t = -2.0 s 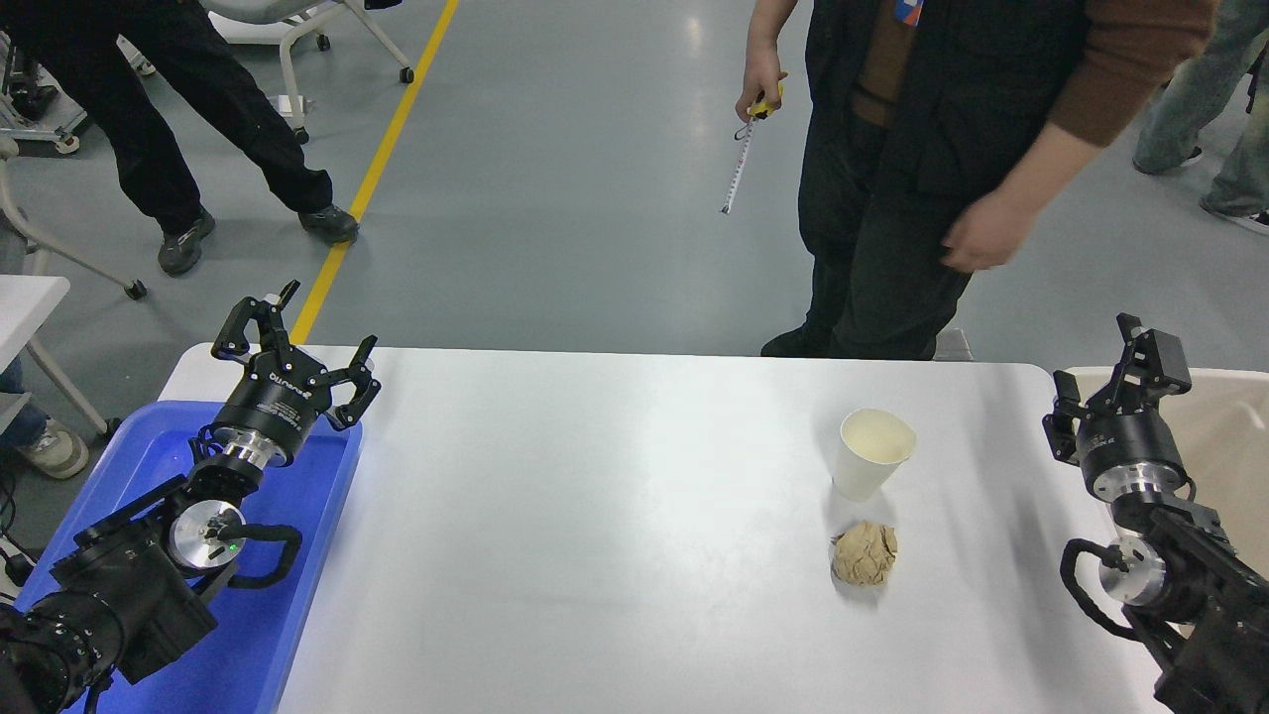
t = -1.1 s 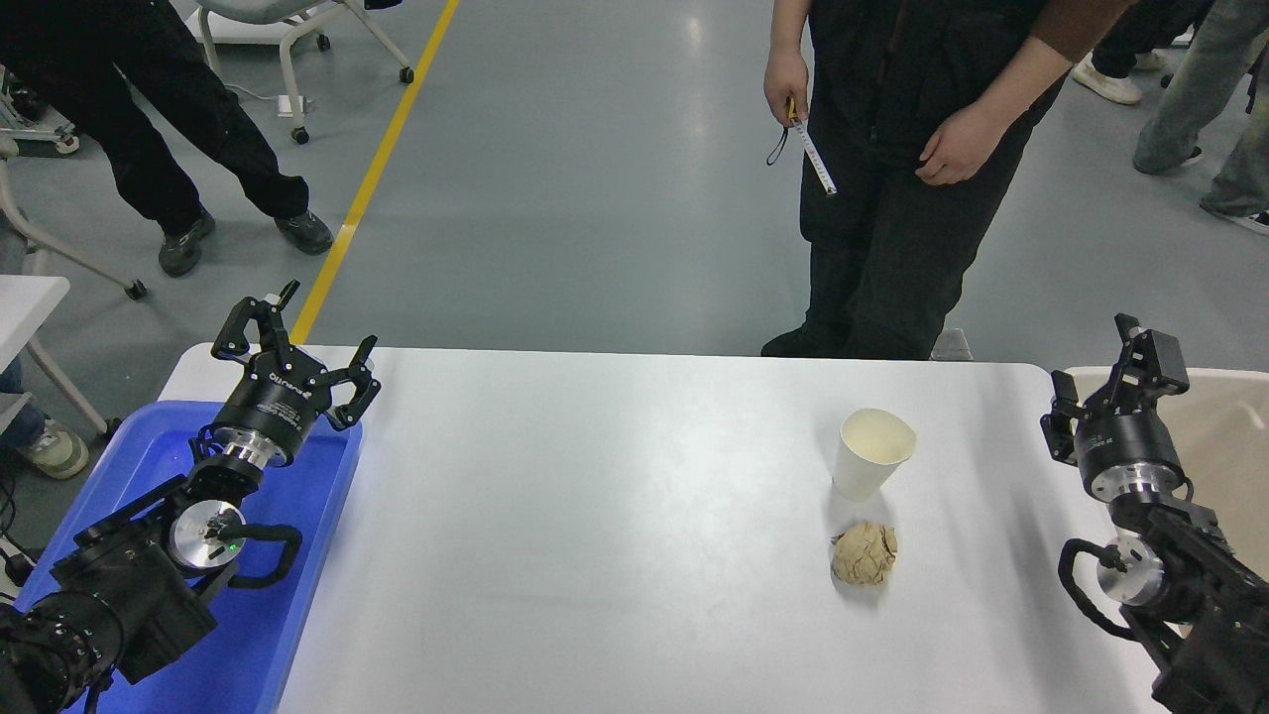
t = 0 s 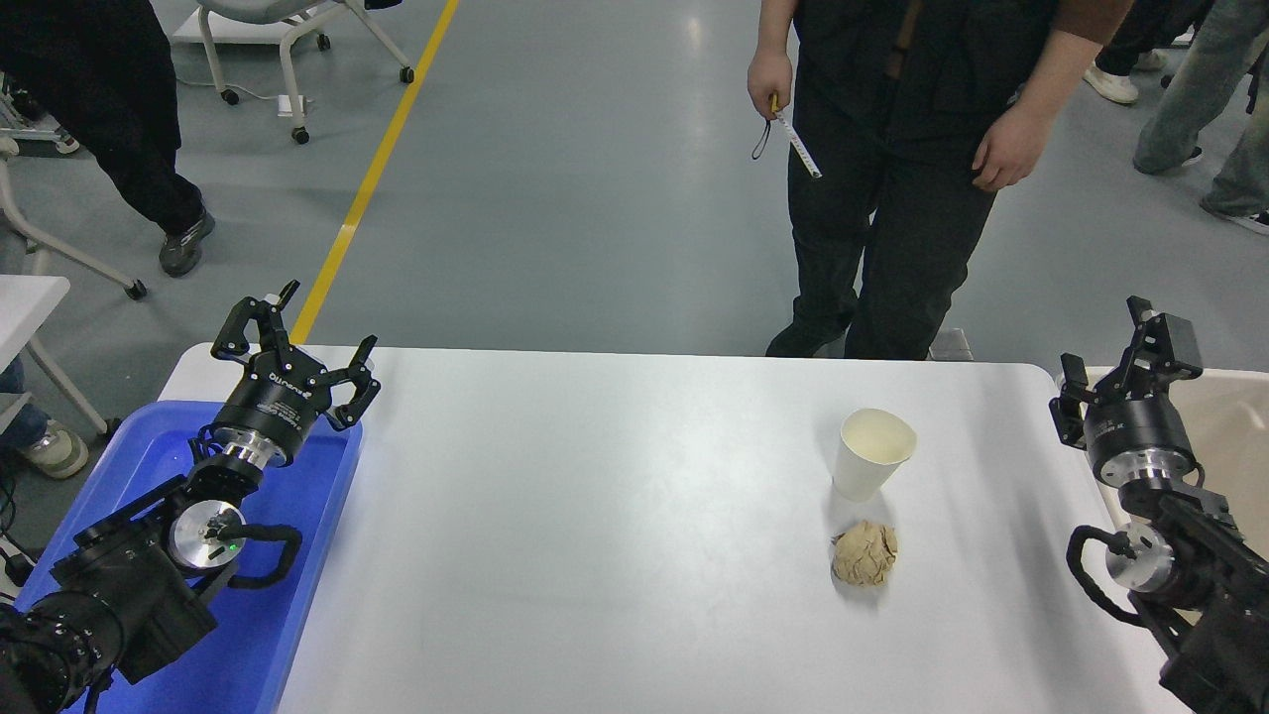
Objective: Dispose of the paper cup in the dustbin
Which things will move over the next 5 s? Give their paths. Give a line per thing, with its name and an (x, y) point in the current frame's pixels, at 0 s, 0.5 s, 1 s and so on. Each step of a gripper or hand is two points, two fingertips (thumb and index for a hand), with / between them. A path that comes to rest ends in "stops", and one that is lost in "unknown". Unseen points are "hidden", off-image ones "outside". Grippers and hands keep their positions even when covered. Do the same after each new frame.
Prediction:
right gripper: (1136, 299)/(1069, 357) (1140, 298)/(1075, 355) (1102, 284)/(1065, 344) (1021, 284)/(1036, 340) (956, 346)/(975, 365) (896, 393)/(915, 403) (873, 415)/(888, 427) (886, 430)/(896, 444) (883, 437)/(893, 451) (886, 440)/(895, 455) (896, 436)/(902, 452)
left hand: (783, 107)/(769, 117) (779, 105)/(767, 115) (806, 97)/(789, 111) (851, 78)/(832, 103) (898, 49)/(878, 90) (899, 65)/(878, 103) (875, 62)/(857, 102) (822, 93)/(804, 119) (783, 82)/(768, 93) (857, 86)/(838, 100) (898, 90)/(883, 104)
right hand: (978, 163)/(976, 184) (999, 151)/(997, 169) (977, 134)/(973, 153) (942, 97)/(933, 122) (910, 60)/(900, 92) (921, 64)/(935, 82) (1017, 84)/(1015, 106) (1002, 111)/(990, 137) (1044, 135)/(1046, 150) (1072, 145)/(1069, 164) (1145, 164)/(1145, 181)

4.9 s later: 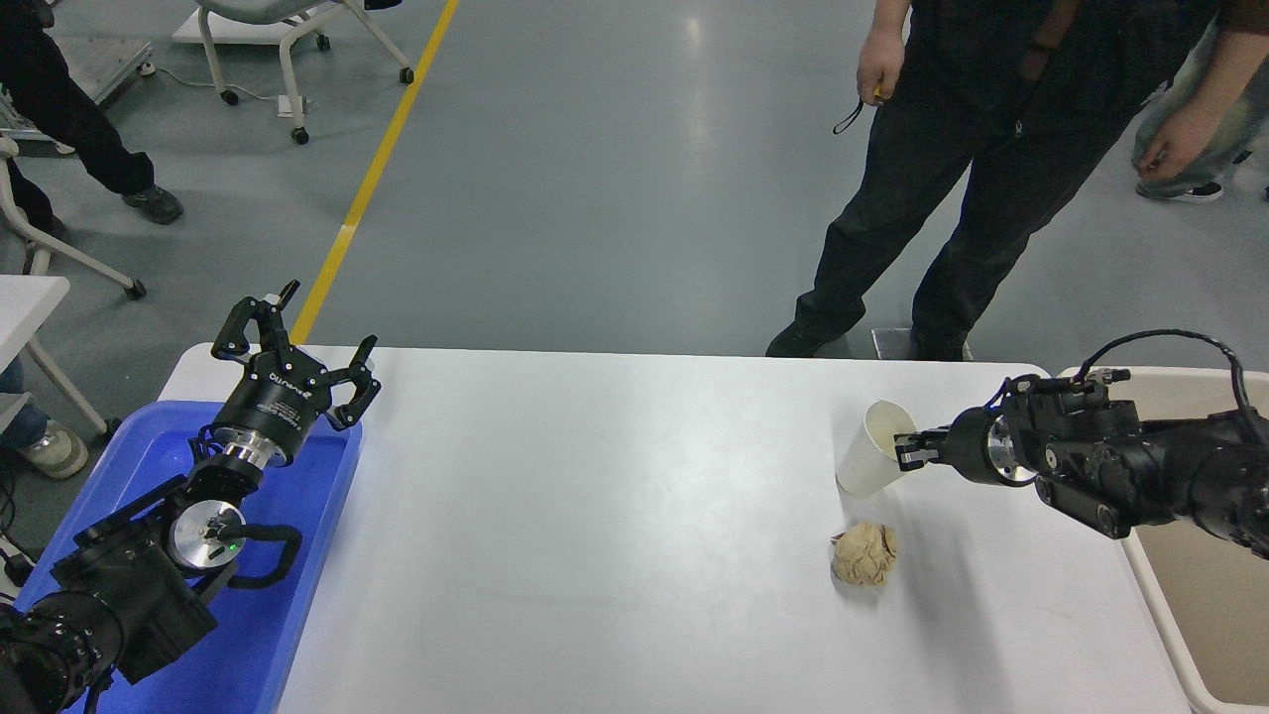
white paper cup: (874, 448) (884, 431) (955, 339) (1027, 257) (1087, 234) hidden hidden (1259, 522) (1243, 534) (1229, 539) hidden
right gripper: (894, 440)/(900, 456) (902, 421)/(910, 437) (974, 333)/(986, 345) (1052, 254)/(1064, 262) (1116, 234)/(1130, 242) outside outside outside (1239, 522)/(1247, 532) (1238, 516)/(1248, 538) (1239, 473)/(1260, 541)
left hand: (888, 91)/(874, 105) (937, 83)/(916, 97) (937, 85)/(911, 98) stops

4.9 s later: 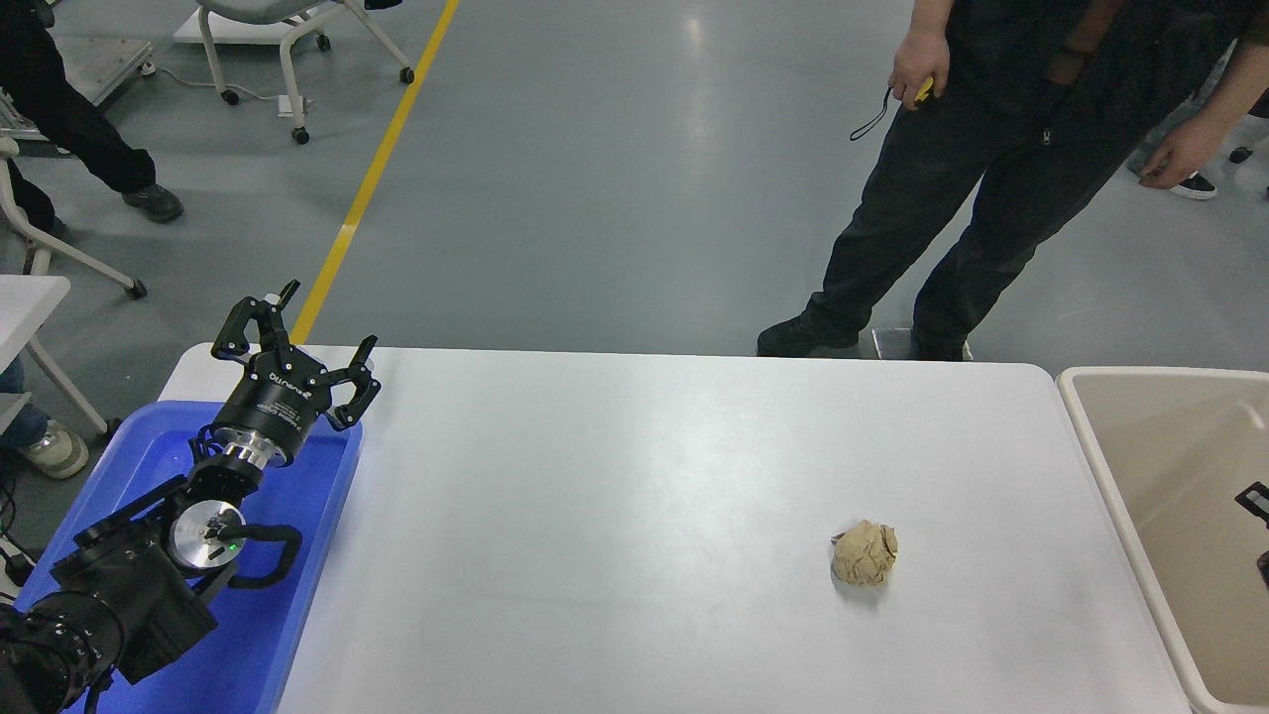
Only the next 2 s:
right gripper: (1239, 496)/(1261, 563) (1235, 380)/(1255, 450) (1189, 227)/(1156, 317) (1165, 143)/(1104, 233) (1126, 180)/(1062, 255)

